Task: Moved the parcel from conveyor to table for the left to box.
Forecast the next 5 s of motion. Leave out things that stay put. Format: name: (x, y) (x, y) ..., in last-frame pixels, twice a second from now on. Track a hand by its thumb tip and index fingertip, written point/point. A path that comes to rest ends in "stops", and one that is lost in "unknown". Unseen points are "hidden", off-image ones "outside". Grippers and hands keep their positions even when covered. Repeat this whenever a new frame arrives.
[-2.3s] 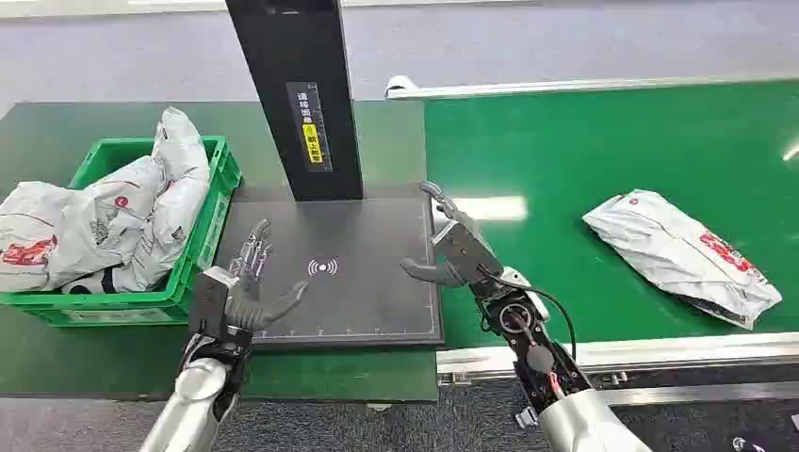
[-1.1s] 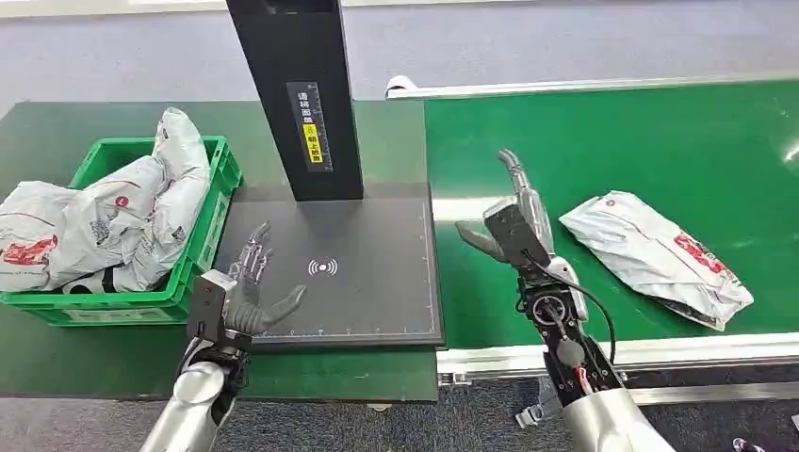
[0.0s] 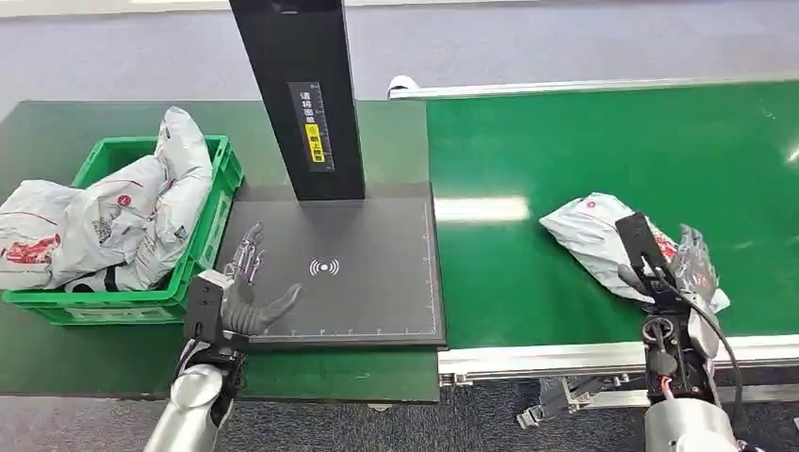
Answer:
white plastic parcel with red print: (634, 256) (624, 257) (621, 257) (616, 263) (597, 271) (578, 280) (571, 272) (524, 272) (450, 278) (377, 285) (365, 287)
left robot hand: (298, 286)/(260, 225) (299, 276)/(262, 216) (301, 274)/(265, 216) (298, 278)/(261, 220) (289, 283)/(252, 224) (281, 287)/(243, 227) (276, 289)/(237, 229) (262, 278)/(214, 221) (240, 258)/(180, 208) (219, 238)/(145, 194) (218, 240)/(151, 194)
right robot hand: (622, 271)/(684, 227) (595, 300)/(626, 250) (599, 317)/(618, 266) (598, 315)/(615, 269) (583, 305)/(595, 264) (568, 295)/(576, 258) (559, 280)/(567, 242) (514, 279)/(517, 245) (446, 286)/(440, 260) (377, 293)/(364, 274) (367, 261)/(372, 201)

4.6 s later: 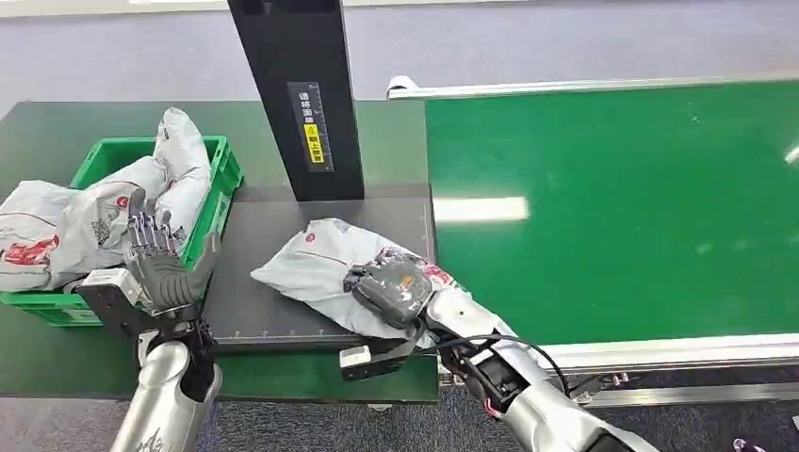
white plastic parcel with red print: (362, 286) (365, 287) (365, 287) (365, 287) (363, 285) (355, 283) (334, 270) (315, 263) (231, 200) (119, 162) (130, 191)
left robot hand: (215, 234)/(139, 191) (233, 247)/(171, 197) (308, 286)/(269, 216) (355, 320)/(336, 242) (356, 325)/(356, 258) (344, 307)/(339, 273) (320, 277)/(291, 258) (305, 268)/(268, 252) (196, 237)/(162, 207) (37, 220)/(6, 200) (128, 203)/(102, 184)
right robot hand: (363, 295)/(348, 277) (374, 257)/(384, 195) (409, 235)/(443, 163) (421, 229)/(462, 154) (417, 238)/(450, 166) (413, 257)/(436, 192) (419, 288)/(432, 226) (419, 295)/(431, 232) (417, 297)/(427, 235) (444, 221)/(501, 150) (455, 214)/(518, 137)

